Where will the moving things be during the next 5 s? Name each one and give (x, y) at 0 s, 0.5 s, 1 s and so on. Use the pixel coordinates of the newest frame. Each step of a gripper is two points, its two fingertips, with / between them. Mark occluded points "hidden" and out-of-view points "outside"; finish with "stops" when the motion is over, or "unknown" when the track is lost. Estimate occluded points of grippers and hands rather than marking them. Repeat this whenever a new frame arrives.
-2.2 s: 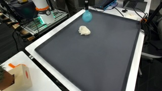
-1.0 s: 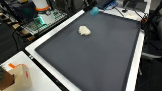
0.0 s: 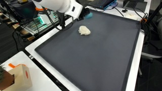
blue scoop with black handle: (88, 16) (88, 18) (88, 19) (87, 20) (87, 20) (86, 20) (85, 17) (84, 13) (81, 11) (80, 9) (79, 10)
gripper: (84, 17)/(82, 11) (83, 20)/(82, 13) (83, 20)/(82, 14) (81, 21)/(82, 15) (80, 21)/(81, 14) (79, 19)/(81, 12) (79, 13)/(83, 7) (78, 7)/(82, 2) (76, 3)/(80, 0) (75, 1)/outside (75, 1)/outside

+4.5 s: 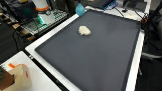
blue scoop with black handle: (80, 9) (79, 10) (77, 10) (76, 11) (78, 12) (80, 19) (80, 24) (81, 26) (81, 28) (81, 29) (81, 30)
gripper: (75, 1)/outside (75, 1)/outside (74, 5)/outside (70, 9)/(71, 1) (71, 12)/(71, 4) (73, 22)/(74, 15) (74, 27)/(75, 20) (76, 29)/(77, 23) (76, 32)/(77, 27) (76, 34)/(77, 29) (77, 34)/(78, 28)

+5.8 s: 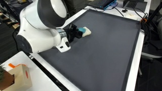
blue scoop with black handle: (81, 31) (80, 31) (81, 31) (81, 29) (82, 26) (82, 23) (82, 21) (80, 20) (79, 19) (80, 19) (81, 21)
gripper: (76, 35)/(77, 30) (75, 35)/(77, 30) (76, 34)/(77, 28) (77, 31)/(78, 25) (78, 25)/(80, 18) (79, 20)/(81, 14) (79, 16)/(81, 11) (77, 14)/(80, 10) (76, 12)/(79, 9) (75, 12)/(79, 8) (79, 14)/(83, 11)

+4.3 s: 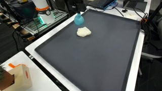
blue scoop with black handle: (79, 18) (81, 20) (82, 24) (77, 25) (71, 26) (69, 28) (71, 31) (73, 34) (77, 36) (81, 37) (85, 35)
gripper: (76, 12)/(79, 8) (77, 13)/(80, 10) (79, 14)/(85, 13) (72, 13)/(79, 16) (69, 14)/(75, 18) (71, 19)/(76, 22) (74, 23)/(77, 26) (76, 26)/(79, 28) (80, 28)/(82, 30) (84, 30)/(85, 31) (86, 29)/(87, 30)

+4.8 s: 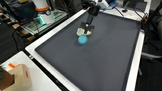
blue scoop with black handle: (84, 37) (86, 33) (89, 29) (94, 23) (94, 21) (95, 18) (92, 16) (88, 15) (87, 14) (89, 14) (90, 12)
gripper: (86, 30)/(86, 31) (87, 27)/(87, 28) (90, 21)/(89, 22) (94, 15)/(92, 16) (94, 13)/(92, 13) (94, 11)/(92, 10) (92, 9)/(91, 8) (87, 8)/(87, 6) (85, 8)/(86, 6) (87, 9)/(87, 6) (88, 10)/(87, 6)

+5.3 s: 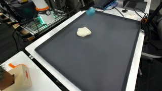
blue scoop with black handle: (90, 11) (87, 8) (88, 9) (89, 15) (88, 21) (85, 25) (82, 28) (79, 28) (78, 25) (76, 23) (76, 21)
gripper: (87, 10)/(85, 4) (82, 8)/(80, 2) (83, 14)/(81, 7) (82, 19)/(81, 12) (82, 24)/(81, 17) (79, 28)/(79, 22) (77, 30)/(77, 24) (72, 31)/(73, 25) (70, 28)/(72, 21) (71, 21)/(73, 15) (71, 17)/(74, 11)

